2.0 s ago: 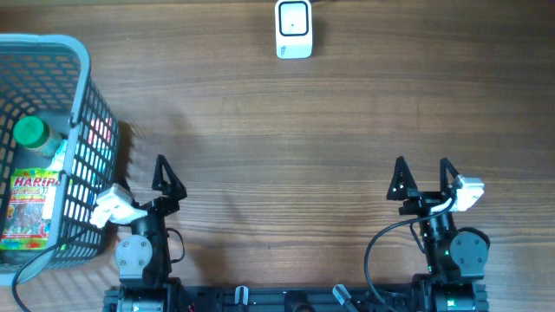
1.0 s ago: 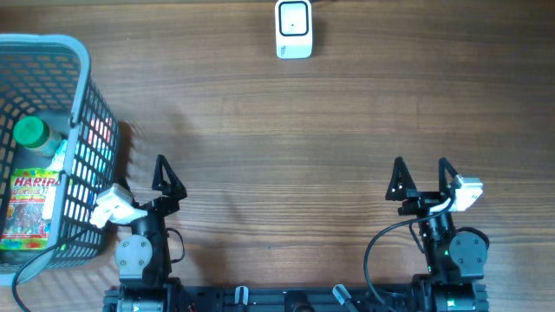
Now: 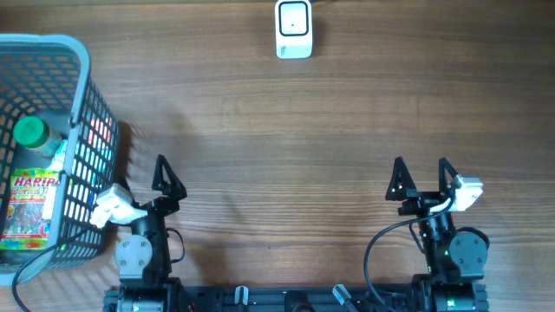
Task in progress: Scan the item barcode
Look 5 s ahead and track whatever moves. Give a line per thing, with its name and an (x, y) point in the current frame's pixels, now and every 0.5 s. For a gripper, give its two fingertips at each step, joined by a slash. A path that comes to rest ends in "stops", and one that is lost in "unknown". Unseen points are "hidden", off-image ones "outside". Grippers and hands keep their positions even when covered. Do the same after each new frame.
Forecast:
white Hansaplast packet: (69, 199) (69, 199) (69, 199) (69, 199) (69, 199) (69, 199) (69, 199) (69, 199) (69, 199) (83, 175) (136, 137)
robot's left gripper: (124, 176)/(160, 158) (123, 176)/(159, 158) (141, 169)/(179, 160) (157, 153)/(201, 158) (127, 66)/(187, 78) outside/(6, 104) (39, 201)/(54, 156) (55, 223)/(66, 182) (66, 225)/(73, 200) (8, 184)/(11, 155) (134, 128)/(145, 105)

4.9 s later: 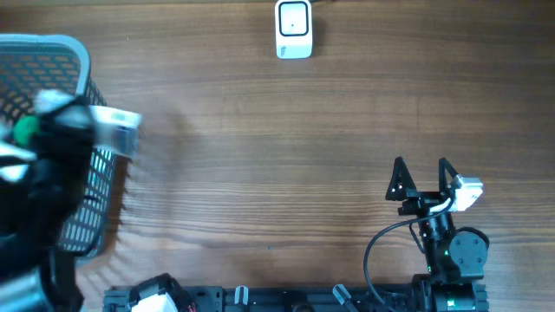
white Hansaplast packet: (113, 130) (230, 163) (277, 177) (277, 178) (277, 179) (277, 179) (277, 179) (277, 179) (277, 179) (273, 179) (271, 179)
teal wipes packet: (76, 159) (76, 159) hidden hidden hidden (76, 159) (76, 159) (5, 99) (236, 94) (287, 131) (318, 153)
robot's left gripper: (86, 123)/(91, 97) (243, 134)/(270, 133) (273, 154)/(297, 187) (257, 100)/(287, 140) outside/(40, 93) (45, 170)/(68, 130) (80, 169)/(88, 154) outside (242, 94)/(243, 94) (336, 158)/(338, 161) (320, 70)/(356, 106)

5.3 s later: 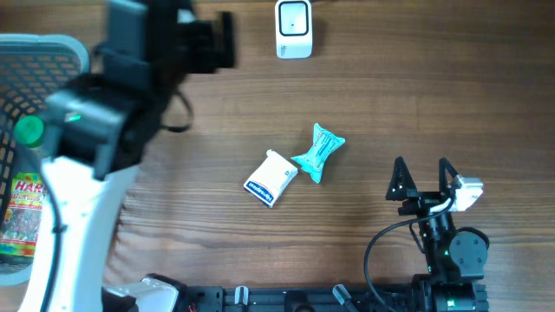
Haribo candy bag: (35, 215) (35, 215) (35, 215) (35, 215) (35, 215) (35, 215) (34, 214) (32, 213) (32, 187) (33, 62) (196, 139)
robot's left gripper: (163, 17)/(228, 18) outside/(32, 25) outside (16, 173)/(37, 125) (37, 188)/(56, 142) (45, 212)/(57, 167) (36, 223)/(44, 178) (48, 234)/(53, 197) (34, 191)/(34, 191) (51, 78)/(51, 77) (203, 149)/(203, 149)

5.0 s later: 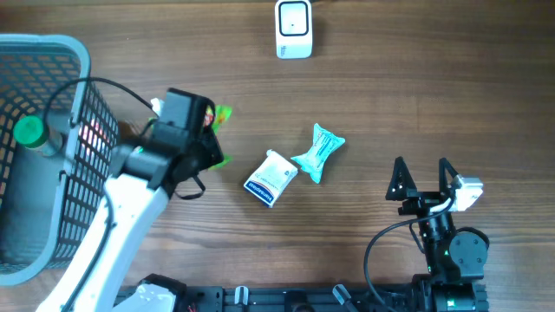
Haribo candy bag: (196, 139) (196, 150) (197, 162) (197, 172) stops
jar with green lid: (37, 136) (37, 136) (37, 136) (37, 136) (37, 136) (37, 136) (37, 136) (39, 135) (43, 134) (120, 124) (215, 112)
robot's left gripper: (203, 149)/(203, 149) (201, 170)/(201, 170) (180, 179)/(218, 159) (80, 60)/(133, 25) outside outside (2, 138)/(27, 98) (19, 144)/(43, 108) (35, 144)/(50, 124) outside/(13, 49) (190, 81)/(216, 71)

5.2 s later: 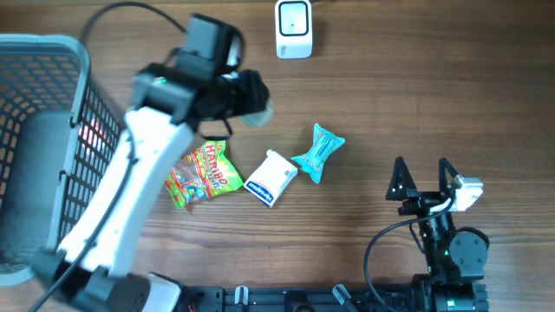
teal wipes packet: (318, 153) (318, 153) (318, 153) (318, 153) (318, 153) (318, 153) (318, 153) (318, 153) (318, 153) (318, 153) (308, 149)
jar with green lid: (253, 107) (296, 134) (289, 121) stops
small red and white pack: (92, 136) (92, 136) (92, 136) hidden (92, 136) (92, 136) (82, 142) (57, 135) (198, 108) (344, 172) hidden
robot's left gripper: (236, 98)/(264, 93) (285, 126)/(310, 126) (274, 122)/(308, 122) (198, 52)/(255, 39) (2, 165)/(20, 113) (44, 162)/(73, 128) (71, 144)/(102, 122) (53, 125)/(54, 125) (185, 90)/(186, 90) (348, 161)/(349, 161) (338, 147)/(339, 147)

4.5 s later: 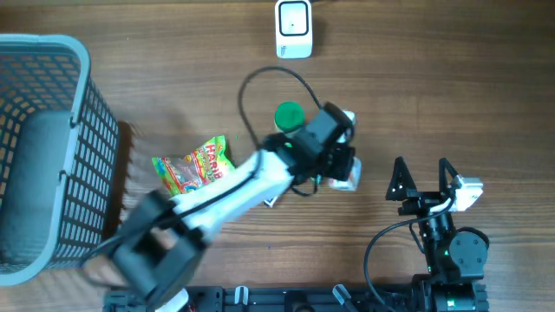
teal wipes packet: (318, 153) (308, 149) (300, 145) stops
small red and white pack: (344, 172) hidden hidden hidden (328, 156) stops
robot's left gripper: (348, 161)/(349, 161) (338, 147)/(339, 147) (320, 139)/(320, 139) (318, 136)/(358, 127) outside outside outside/(24, 107) outside/(18, 213) outside (19, 212)/(86, 202) (129, 168)/(174, 160)
robot's right gripper: (399, 158)/(440, 159) (399, 158)/(440, 159) (399, 158)/(440, 159) (399, 158)/(440, 159) (399, 158)/(440, 159) (400, 158)/(438, 159) (363, 172)/(374, 182) (347, 193)/(366, 198) (373, 200)/(403, 203) (358, 151)/(399, 169) (335, 115)/(379, 124)

